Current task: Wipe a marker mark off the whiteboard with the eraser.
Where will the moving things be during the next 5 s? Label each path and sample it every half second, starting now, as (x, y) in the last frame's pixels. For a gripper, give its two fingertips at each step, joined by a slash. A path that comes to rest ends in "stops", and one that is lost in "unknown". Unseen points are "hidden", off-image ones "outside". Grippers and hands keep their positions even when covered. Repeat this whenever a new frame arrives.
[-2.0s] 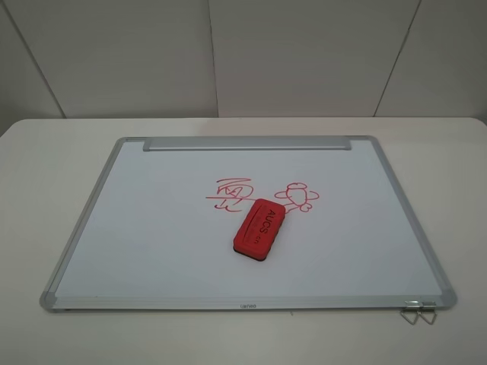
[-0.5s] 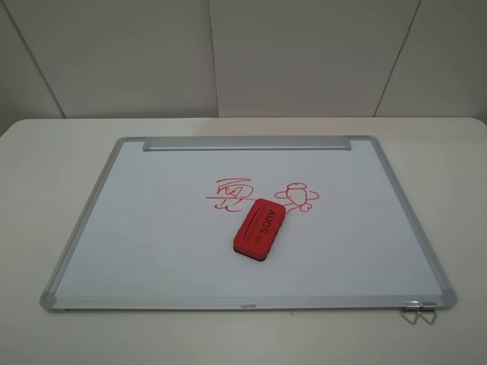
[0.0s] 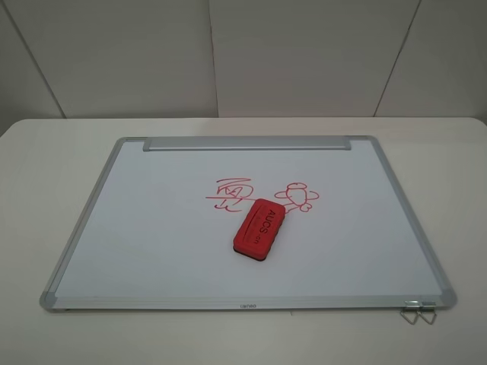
red whiteboard eraser: (259, 230) (259, 230) (259, 230) (259, 230) (259, 230) (259, 230) (259, 230) (259, 230) (260, 230) (264, 229) (253, 213)
black robot gripper: outside (466, 188)/(482, 192) (292, 191)/(363, 191) (263, 203)/(329, 208) (234, 215)/(295, 225) (228, 218)/(286, 229) (230, 221)/(287, 232) (230, 221)/(282, 233) (243, 226)/(280, 231) (246, 230)/(284, 227) (237, 219)/(269, 204)

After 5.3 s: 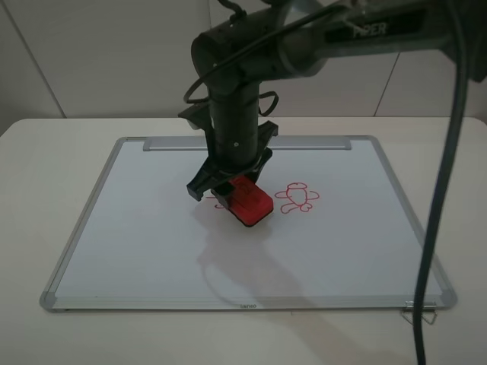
red whiteboard eraser: (242, 199) (217, 209) (211, 210) (232, 192) (259, 170) (238, 184) (207, 204) (233, 192) (248, 183) (241, 155) (314, 188)
black robot gripper: (228, 209)/(255, 185) (203, 220)/(230, 197) (199, 221)/(225, 198) (220, 202)/(245, 182) (247, 178)/(271, 161) (225, 193)/(250, 175) (194, 215)/(221, 195) (220, 202)/(246, 183) (235, 192)/(261, 175) (225, 162)/(256, 146) (295, 190)/(332, 181)

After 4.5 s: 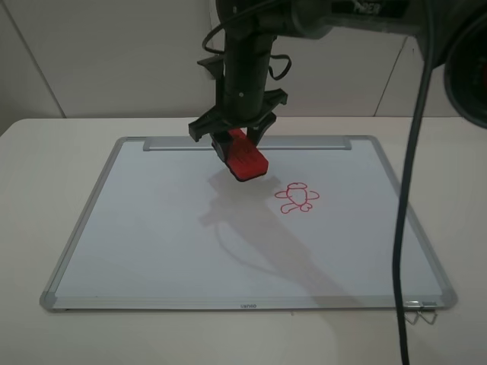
red whiteboard eraser: (240, 154) (317, 190) (380, 229) (390, 246) (382, 246) (379, 249) stops
black robot gripper: (224, 161)/(256, 145) (298, 192)/(335, 183) (358, 227)/(400, 222) (369, 244)/(411, 239) (361, 240)/(406, 236) (359, 232)/(411, 230) (410, 207)/(462, 205) outside outside outside outside

